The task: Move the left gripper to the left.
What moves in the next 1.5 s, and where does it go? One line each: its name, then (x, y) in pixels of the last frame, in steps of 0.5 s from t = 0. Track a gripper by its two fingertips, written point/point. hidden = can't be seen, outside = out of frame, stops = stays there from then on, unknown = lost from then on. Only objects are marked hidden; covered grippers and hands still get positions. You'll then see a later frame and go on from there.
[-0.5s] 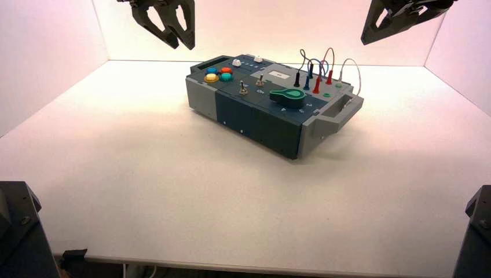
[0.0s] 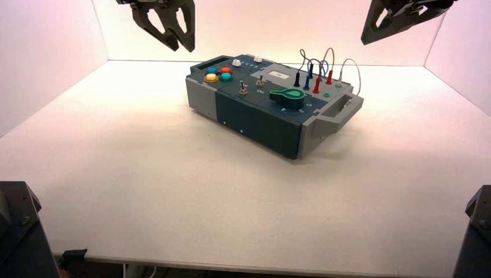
robot's left gripper: (164, 42)/(195, 45) (126, 44)/(158, 46) (23, 36)/(65, 31) (24, 36)/(66, 31)
robot's right gripper: (359, 38)/(393, 25) (360, 34)/(395, 22) (364, 24)/(400, 12) (365, 21)/(401, 9)

